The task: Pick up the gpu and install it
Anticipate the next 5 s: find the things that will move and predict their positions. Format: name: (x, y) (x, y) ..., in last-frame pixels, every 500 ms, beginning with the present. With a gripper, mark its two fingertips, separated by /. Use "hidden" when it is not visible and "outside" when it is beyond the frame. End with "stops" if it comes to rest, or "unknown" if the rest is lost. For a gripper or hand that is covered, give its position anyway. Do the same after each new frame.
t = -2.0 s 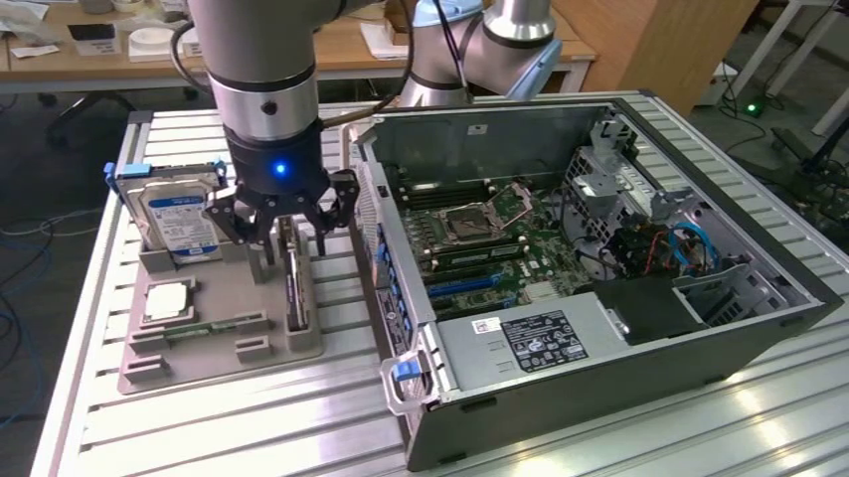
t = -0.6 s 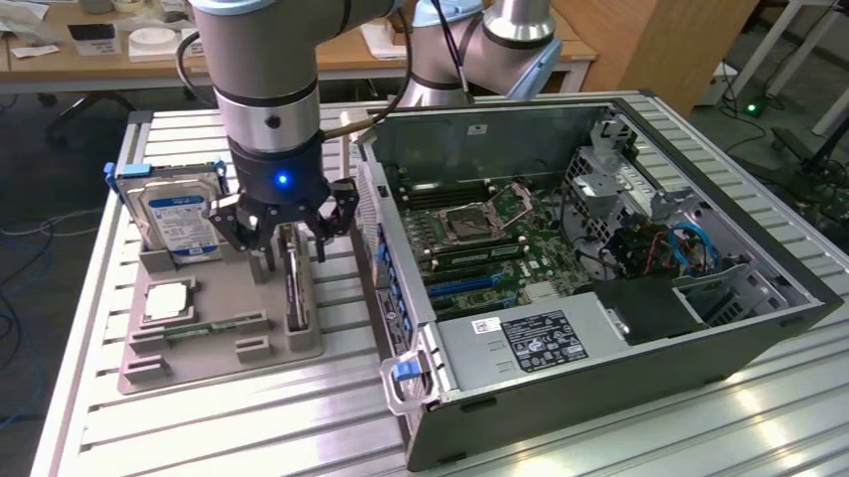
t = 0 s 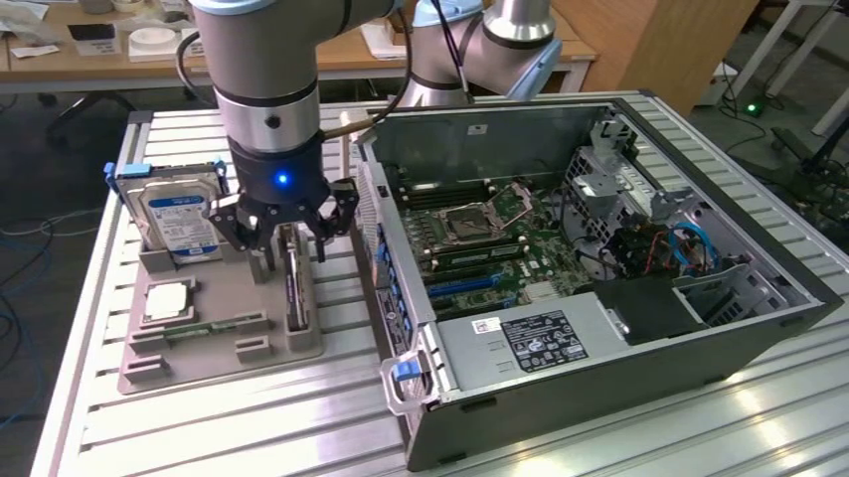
gripper: (318, 258)/(273, 265) (318, 257)/(273, 264) (318, 257)/(273, 264) (318, 260)/(274, 268) (317, 264)/(273, 271) (314, 269)/(271, 276) (315, 273)/(272, 279) (315, 276)/(273, 281) stops

